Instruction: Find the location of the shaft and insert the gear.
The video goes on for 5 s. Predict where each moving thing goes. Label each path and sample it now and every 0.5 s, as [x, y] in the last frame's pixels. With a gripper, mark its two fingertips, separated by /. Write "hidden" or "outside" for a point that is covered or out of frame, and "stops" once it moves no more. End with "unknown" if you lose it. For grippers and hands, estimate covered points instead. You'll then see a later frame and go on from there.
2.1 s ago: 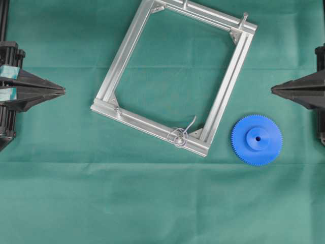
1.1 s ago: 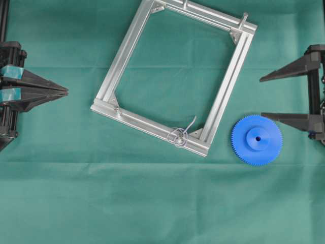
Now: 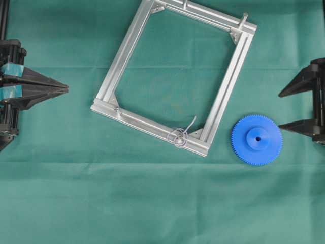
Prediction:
blue plastic gear: [257, 140] [257, 140] [257, 140] [257, 140] [257, 140] [257, 140] [257, 140] [261, 140] [260, 136] [243, 136] [213, 136]
robot's right gripper: [281, 130]/[284, 96] [274, 147]/[277, 113] [265, 151]/[270, 120] [260, 155]/[266, 126] [258, 156]/[265, 127] [259, 156]/[266, 127] [262, 153]/[268, 130] [262, 152]/[268, 129] [261, 149]/[267, 124] [252, 147]/[259, 121] [215, 149]/[222, 122]

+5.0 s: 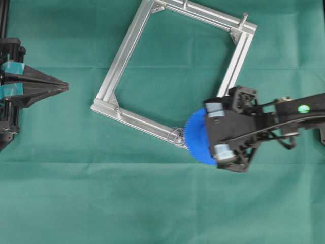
blue plastic gear: [213, 136] [191, 128] [187, 129] [186, 129] [185, 142] [177, 145] [175, 129] [179, 126] [182, 130] [181, 134] [181, 134]
robot's right gripper: [215, 149]/[222, 122] [190, 142]/[198, 116] [187, 140]/[196, 115] [185, 141]/[194, 116] [185, 158]/[193, 132] [176, 161]/[182, 134] [172, 141]/[180, 115] [180, 137]/[188, 111] [184, 147]/[191, 121] [183, 153]/[189, 127] [183, 153]/[189, 127]

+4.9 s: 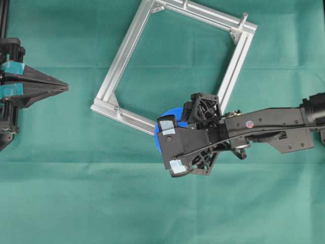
robot's right gripper: [183, 153]/[189, 127] [182, 150]/[189, 124] [184, 147]/[191, 121] [182, 147]/[189, 121] [182, 147]/[189, 122] [182, 148]/[188, 123] [181, 149]/[188, 124] [182, 150]/[189, 125] [183, 149]/[189, 125] [180, 149]/[187, 119] [185, 140]/[193, 109]

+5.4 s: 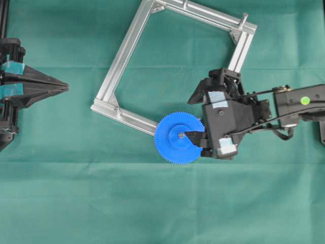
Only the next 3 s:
robot's right gripper: [189, 136]/[197, 103] [207, 135]/[214, 102] [235, 133]/[238, 99] [257, 133]/[257, 99] [261, 134]/[260, 101] stops

